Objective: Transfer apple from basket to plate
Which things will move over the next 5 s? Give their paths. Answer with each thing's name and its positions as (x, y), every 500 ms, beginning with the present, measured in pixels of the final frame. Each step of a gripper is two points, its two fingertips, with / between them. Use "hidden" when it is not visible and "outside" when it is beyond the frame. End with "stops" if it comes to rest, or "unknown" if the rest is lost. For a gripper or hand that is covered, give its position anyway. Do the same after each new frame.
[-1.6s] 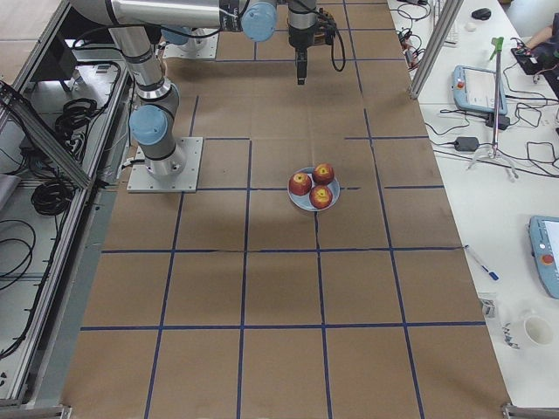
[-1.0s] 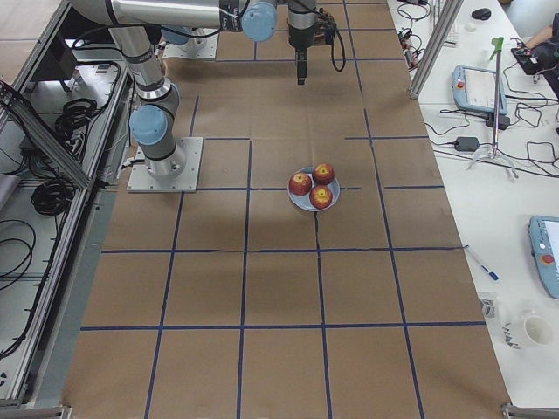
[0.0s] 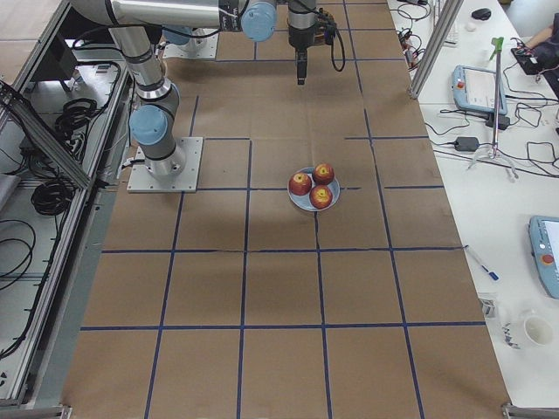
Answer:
robot's left gripper: outside/(304, 4) outside/(308, 5) (314, 0)/(317, 11) (320, 10)/(321, 21) (317, 17)/(318, 28) (314, 23)/(315, 32) (315, 24)/(316, 30) (320, 20)/(321, 27) (316, 48)/(319, 55) (309, 80)/(311, 88) (309, 91)/(310, 99)

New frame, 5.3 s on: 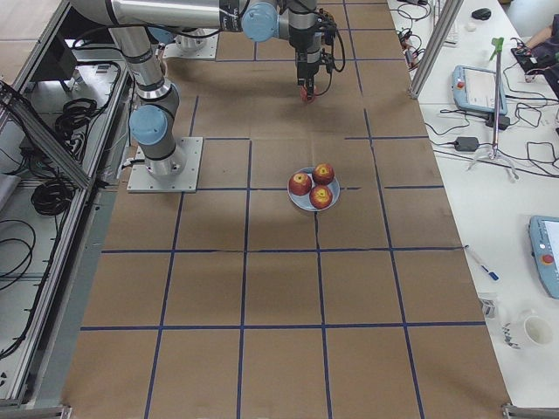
red-yellow apple: (308, 92) (308, 92) (308, 92) (308, 92) (308, 92) (308, 92) (308, 92) (308, 92) (309, 94) (313, 106) (318, 118)
robot's left gripper: (309, 91)/(310, 100) (312, 78)/(313, 92) (308, 31)/(307, 44) outside/(287, 3) outside stops
robot's right gripper: (300, 67)/(301, 85) (300, 68)/(301, 85) (301, 67)/(301, 85) (303, 66)/(303, 84) (305, 61)/(305, 77) (308, 64)/(308, 79) (310, 77)/(310, 91) (312, 87)/(312, 100) (313, 94)/(313, 102) (321, 91)/(321, 100) (322, 117)/(323, 127)

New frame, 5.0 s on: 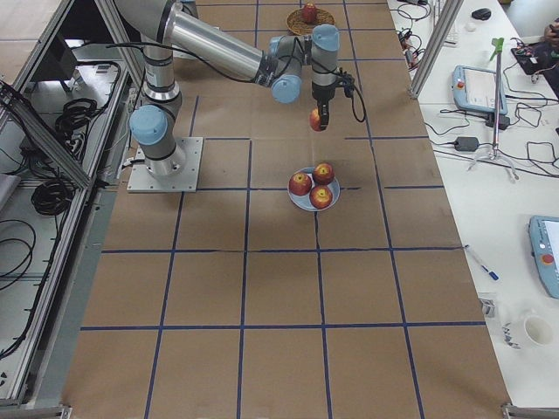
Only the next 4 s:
red-yellow apple: (318, 120) (317, 138) (315, 157) (314, 174) stops
robot's right gripper: (322, 121)/(323, 130) (318, 155)/(319, 166) (317, 171)/(320, 183) (316, 172)/(319, 185) (319, 163)/(323, 184) (321, 127)/(327, 147) (304, 82)/(305, 101) (296, 72)/(295, 89) (295, 70)/(295, 88)

